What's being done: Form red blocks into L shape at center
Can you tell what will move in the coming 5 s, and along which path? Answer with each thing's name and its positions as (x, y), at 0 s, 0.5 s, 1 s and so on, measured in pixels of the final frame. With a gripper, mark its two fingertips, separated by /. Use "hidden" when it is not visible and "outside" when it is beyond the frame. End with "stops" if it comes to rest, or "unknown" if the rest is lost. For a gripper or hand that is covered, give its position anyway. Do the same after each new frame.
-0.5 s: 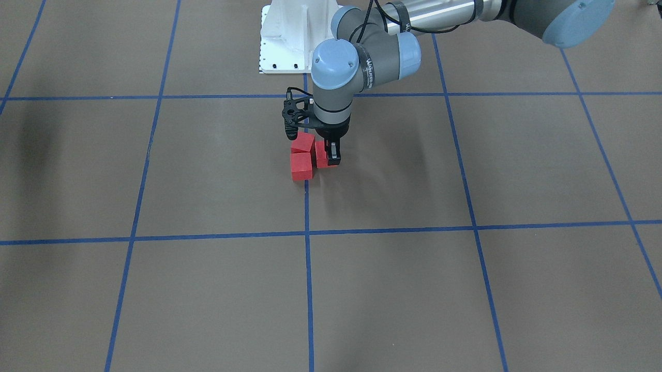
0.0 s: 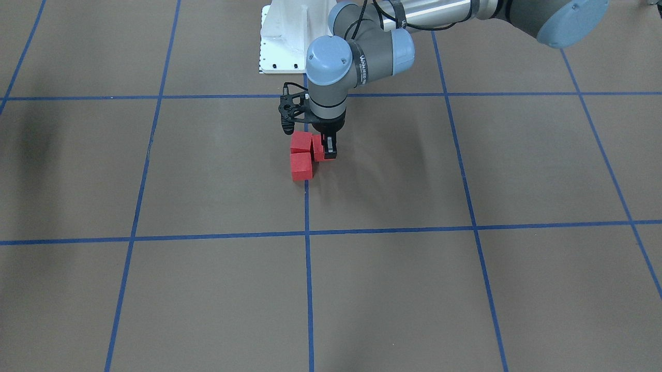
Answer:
red block: (324, 147) (326, 149) (329, 151) (328, 155) (328, 160) (327, 162) stops
robot's left gripper: (328, 157)/(326, 140) (324, 151)/(323, 133) (332, 158)/(330, 141) (335, 164)/(333, 147) (332, 170)/(331, 152) (332, 171)/(330, 153) (330, 171)/(328, 154) (328, 172)/(326, 153) (326, 173)/(324, 151) (333, 182)/(329, 151) (405, 220)/(389, 185)

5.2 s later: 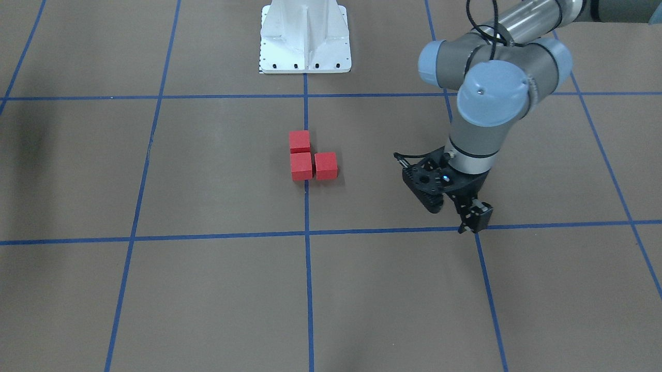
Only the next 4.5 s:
robot's left gripper: (457, 228)/(430, 196) (567, 199)/(525, 181) outside/(657, 143) outside outside stops

